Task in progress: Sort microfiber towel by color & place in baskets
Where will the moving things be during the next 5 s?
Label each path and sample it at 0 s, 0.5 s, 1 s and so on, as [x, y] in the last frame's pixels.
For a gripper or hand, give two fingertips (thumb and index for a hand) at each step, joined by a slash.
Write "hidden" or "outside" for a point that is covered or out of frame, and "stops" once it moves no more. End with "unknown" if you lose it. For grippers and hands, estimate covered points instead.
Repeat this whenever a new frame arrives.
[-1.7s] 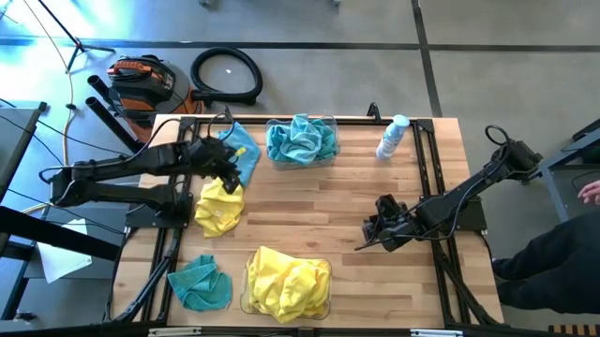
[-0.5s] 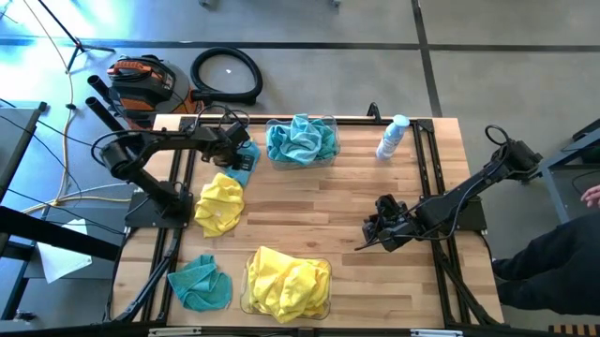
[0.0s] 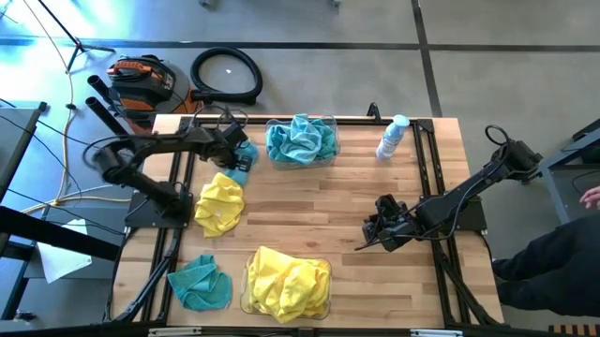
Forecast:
light blue towel: [240, 157] [250, 148] [271, 128] [304, 123] [316, 135] [317, 141] [316, 144] [315, 143] stops
hand on the right: [587, 207]/[579, 201] [588, 207]/[581, 200] [588, 208]/[581, 201] [588, 208]/[581, 201] [587, 209]/[581, 202] [587, 209]/[580, 203] [586, 210]/[579, 204] [585, 212]/[577, 206] [585, 214]/[578, 208] [586, 216]/[580, 210] [587, 219]/[581, 213]
robot's left gripper: [234, 166]/[234, 166] [247, 139]/[247, 139] [264, 106]/[264, 106] [308, 102]/[308, 102] [311, 120]/[311, 120] [314, 142]/[314, 142] [315, 144]/[316, 147] [314, 145]/[317, 150] [316, 139]/[321, 142] [313, 146]/[319, 148] [318, 134]/[324, 137]

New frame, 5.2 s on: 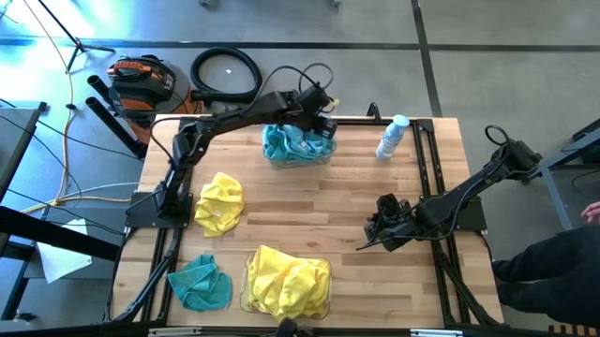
yellow towel: [219, 205] [219, 205] [219, 205] [219, 205] [219, 205] [215, 209] [214, 209] [225, 208] [251, 228] [285, 265] [303, 276]
hand on the right: [588, 221]/[581, 214] [589, 220]/[582, 213] [589, 220]/[583, 213] [592, 218]/[586, 212] [597, 214]/[592, 209] [574, 169]/[567, 167] [558, 104]/[549, 101] outside outside outside outside
hand on the left: outside outside outside outside outside [572, 228]/[568, 236] [529, 178]/[531, 186] [438, 84]/[441, 93] [400, 48]/[404, 55] [372, 11]/[377, 18] outside
robot's left gripper: [317, 125]/[323, 127] [303, 140]/[308, 146] [267, 175]/[271, 182] [225, 195]/[227, 203] [224, 202]/[226, 209] [216, 206]/[219, 212] [216, 209]/[217, 210] [221, 201]/[221, 201] [239, 218]/[239, 218] [278, 265]/[278, 265] [297, 268]/[297, 268]

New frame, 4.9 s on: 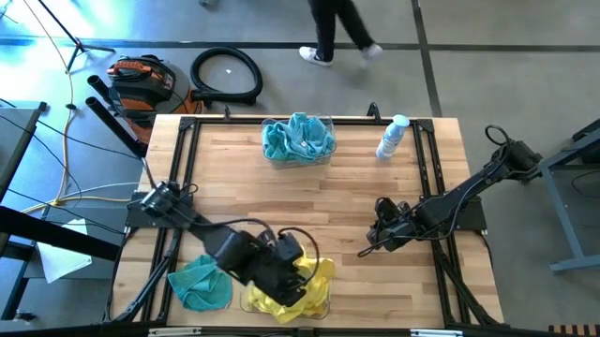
yellow towel: [303, 275] [306, 279] [307, 282] [309, 284] [311, 285] stops
teal towel: [201, 285] [201, 285] [201, 285] [201, 285] [201, 285] [201, 285] [201, 285] [201, 285] [201, 285] [200, 285] [210, 274]
robot's left gripper: [295, 268]/[295, 268] [302, 282]/[302, 282] [314, 292]/[314, 292] [317, 288]/[318, 290] [319, 281]/[323, 287] [314, 270]/[318, 276] [281, 268]/[285, 274] [233, 280]/[238, 286] [212, 291]/[220, 301] [198, 294]/[207, 304] [203, 299]/[204, 299]

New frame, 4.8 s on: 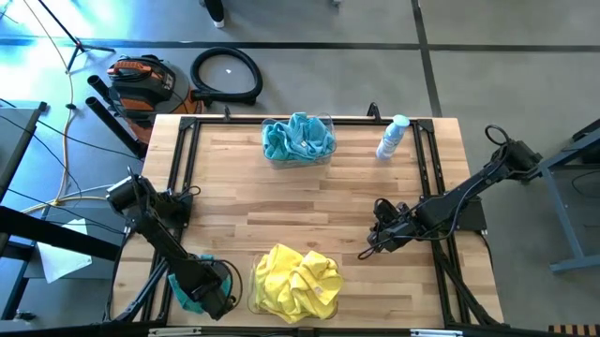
teal towel: [200, 286] [225, 256] [250, 226] [277, 191] [280, 145] [288, 142] stops
robot's left gripper: [200, 297]/[207, 304] [216, 285]/[216, 285] [240, 239]/[240, 239] [263, 197]/[263, 197] [267, 149]/[267, 149] [282, 137]/[282, 137] [279, 139]/[279, 139] [277, 144]/[281, 150] [279, 129]/[284, 137] [282, 127]/[288, 135] [284, 145]/[291, 151]
robot's right gripper: [371, 230]/[375, 226] [370, 229]/[375, 225] [370, 229]/[375, 225] [368, 230]/[372, 226] [365, 231]/[370, 228] [365, 230]/[369, 227] [363, 224]/[368, 222] stops

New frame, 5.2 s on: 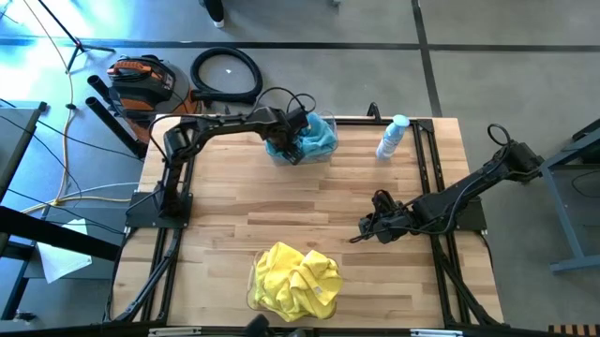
robot's left gripper: [283, 149]/[290, 156] [283, 142]/[290, 148] [283, 135]/[287, 140] [291, 163]/[291, 163] [300, 188]/[300, 188] [289, 203]/[289, 203] [258, 205]/[258, 205] [242, 203]/[242, 203] [238, 199]/[238, 199] stops

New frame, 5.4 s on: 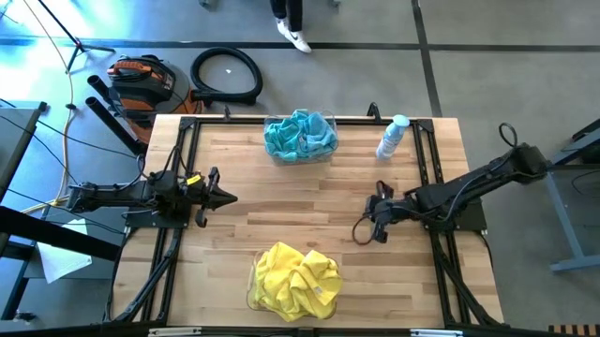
robot's right gripper: [363, 216]/[363, 216] [365, 207]/[365, 207] [370, 199]/[370, 199] [372, 195]/[372, 195] stops

